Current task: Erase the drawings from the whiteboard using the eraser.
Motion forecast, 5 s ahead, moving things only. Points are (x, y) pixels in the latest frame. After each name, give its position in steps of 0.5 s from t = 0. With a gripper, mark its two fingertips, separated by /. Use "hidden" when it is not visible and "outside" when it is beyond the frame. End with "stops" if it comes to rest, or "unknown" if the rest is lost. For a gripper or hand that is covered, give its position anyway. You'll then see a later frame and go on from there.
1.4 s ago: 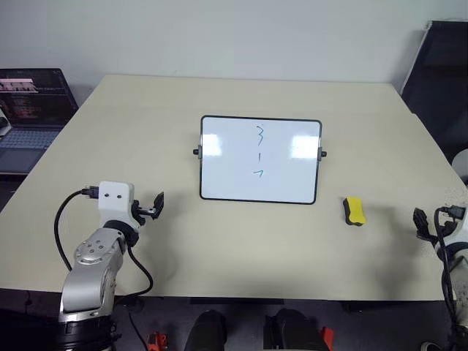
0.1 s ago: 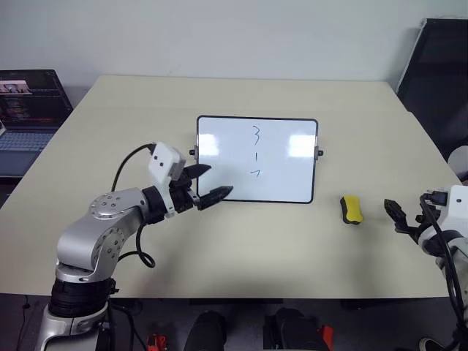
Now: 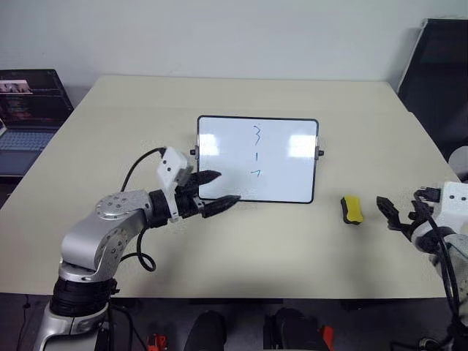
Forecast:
yellow and black eraser: (352, 210) (352, 210) (352, 210) (352, 210) (353, 210) (348, 198) (321, 148) (294, 112) (271, 120) (265, 128) (260, 130)
left gripper: (241, 197)/(222, 173) (245, 212)/(231, 182) (249, 226)/(240, 192) (250, 229)/(244, 193) (251, 226)/(244, 191) (250, 221)/(242, 188) (245, 203)/(226, 178) (238, 189)/(213, 170) (233, 187)/(206, 170) (232, 187)/(205, 169) (228, 184)/(200, 167)
right gripper: (377, 197)/(417, 196) (359, 200)/(397, 197) (341, 203)/(377, 199) (335, 203)/(368, 199) (339, 204)/(364, 201) (339, 194)/(356, 191) (311, 147)/(328, 142) (284, 113)/(300, 106) (263, 123)/(278, 114) (258, 133)/(272, 123) (253, 135)/(267, 124)

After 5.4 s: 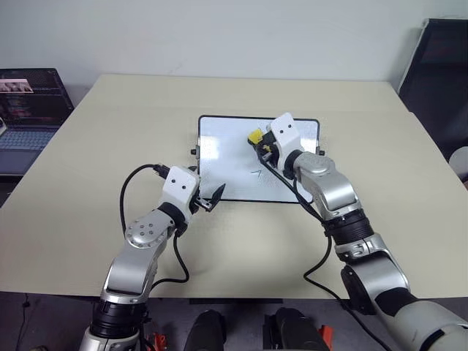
yellow and black eraser: (261, 142) (277, 142) (273, 143) (268, 144) (270, 144) (273, 144) (259, 143) (257, 144) (280, 144) (307, 153) (324, 171)
left gripper: (225, 184)/(197, 166) (227, 183)/(198, 165) (226, 183)/(198, 165) (226, 182)/(198, 165) (227, 182)/(198, 164) (227, 181)/(198, 164) (224, 182)/(196, 165) (223, 181)/(194, 165) (229, 180)/(200, 163) (232, 187)/(204, 169) (226, 194)/(198, 177)
right gripper: (254, 146)/(268, 136) (270, 146)/(284, 136) (265, 147)/(280, 137) (261, 148)/(275, 138) (263, 149)/(278, 138) (266, 148)/(281, 138) (252, 148)/(266, 137) (250, 148)/(265, 138) (273, 148)/(288, 138) (296, 153)/(313, 145) (311, 170)/(328, 162)

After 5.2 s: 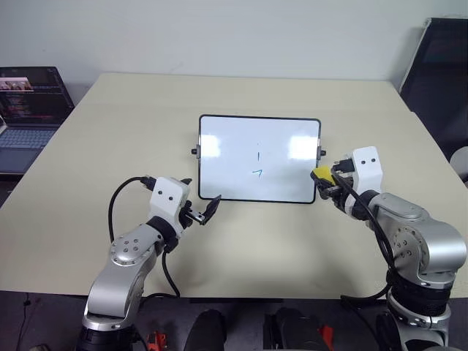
yellow and black eraser: (326, 179) (326, 176) (311, 160) (272, 165) (263, 154) (272, 135) (268, 160) (268, 157) (272, 148) (296, 165) (309, 181)
left gripper: (221, 195)/(192, 179) (227, 192)/(198, 174) (243, 186)/(214, 165) (246, 190)/(219, 168) (246, 189)/(219, 167) (246, 189)/(219, 167) (244, 188)/(217, 167) (244, 188)/(216, 167) (245, 188)/(217, 167) (246, 195)/(219, 173) (249, 194)/(222, 171)
right gripper: (314, 178)/(331, 171) (314, 175)/(331, 168) (299, 159)/(316, 152) (265, 170)/(278, 159) (257, 159)/(269, 147) (265, 140)/(279, 129) (261, 165)/(274, 153) (262, 162)/(274, 150) (265, 154)/(278, 142) (284, 165)/(301, 156) (298, 176)/(315, 171)

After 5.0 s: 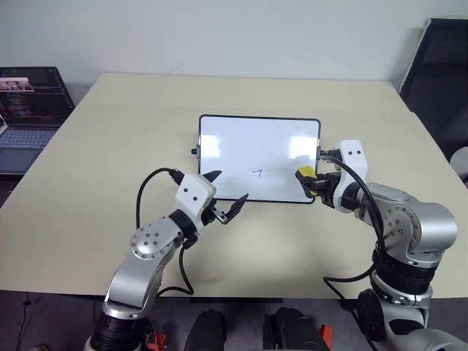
yellow and black eraser: (309, 181) (312, 181) (290, 173) (262, 163) (263, 163) (265, 180) (262, 171) (262, 169) (271, 178) (265, 173) (257, 169)
left gripper: (249, 194)/(222, 171) (249, 192)/(222, 170) (246, 193)/(218, 172) (241, 194)/(213, 175) (240, 193)/(213, 173) stops
right gripper: (298, 176)/(315, 171) (301, 177)/(318, 172) (281, 172)/(296, 164) (255, 167)/(268, 156) (257, 168)/(269, 157) (260, 185)/(271, 174) (256, 177)/(268, 165) (255, 174)/(267, 162) (265, 183)/(277, 171) (259, 178)/(271, 166) (250, 174)/(263, 162)

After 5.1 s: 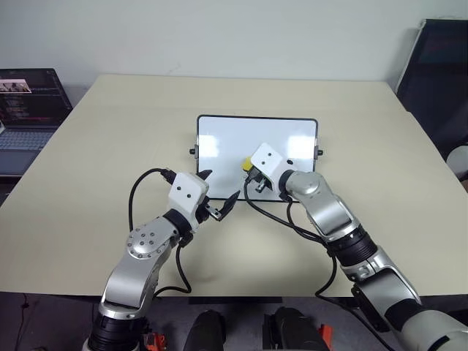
yellow and black eraser: (255, 168) (276, 167) (299, 165) (327, 172) (350, 206) (349, 209) (340, 208) (335, 210) stops
left gripper: (240, 190)/(212, 170) (241, 190)/(214, 170) (243, 190)/(216, 169) (251, 199)/(228, 175) (265, 237)/(255, 201) (260, 242)/(255, 205) (260, 242)/(257, 206) (261, 241)/(257, 205) (252, 237)/(245, 204) (203, 220)/(177, 206) (169, 219)/(126, 221)
right gripper: (249, 173)/(261, 162) (268, 171)/(281, 160) (289, 167)/(304, 157) (315, 172)/(332, 164) (339, 204)/(356, 198) (339, 205)/(357, 201) (331, 204)/(348, 201) (325, 205)/(345, 201) (327, 204)/(360, 201) (369, 205)/(405, 205) (408, 217)/(447, 222)

